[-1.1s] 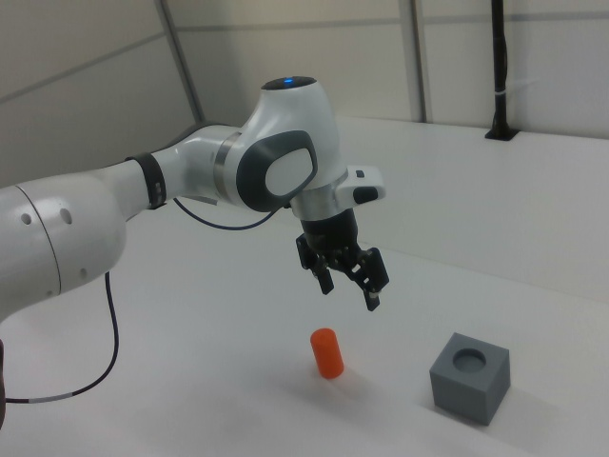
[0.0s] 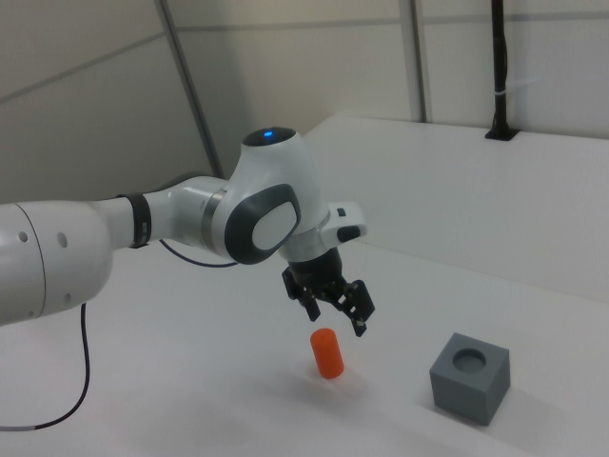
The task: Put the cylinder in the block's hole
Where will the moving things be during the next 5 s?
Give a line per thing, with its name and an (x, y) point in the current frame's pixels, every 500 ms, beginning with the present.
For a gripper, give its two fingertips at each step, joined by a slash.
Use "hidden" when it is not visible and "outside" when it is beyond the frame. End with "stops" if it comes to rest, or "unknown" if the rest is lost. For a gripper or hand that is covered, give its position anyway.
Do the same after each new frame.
orange cylinder: (327, 353) (327, 353) (330, 349) (337, 340) (344, 331) (411, 321) (454, 328) (473, 344) (470, 346) (467, 346) (461, 346)
gripper: (361, 333)/(319, 319) (340, 347)/(299, 336) (339, 354)/(310, 347) (343, 345)/(321, 340) (350, 332)/(329, 327) (407, 311)/(385, 303) (466, 329)/(443, 318) (477, 345)/(453, 334) (474, 351)/(451, 341) (468, 354)/(441, 343) (475, 354)/(429, 336)

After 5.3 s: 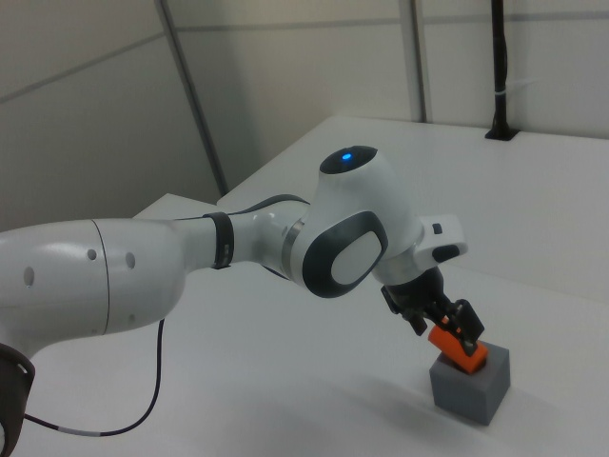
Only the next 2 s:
gripper: (471, 351)/(426, 333) (464, 352)/(419, 335) (465, 336)/(419, 320) (427, 318)/(382, 301) (383, 305)/(339, 291)

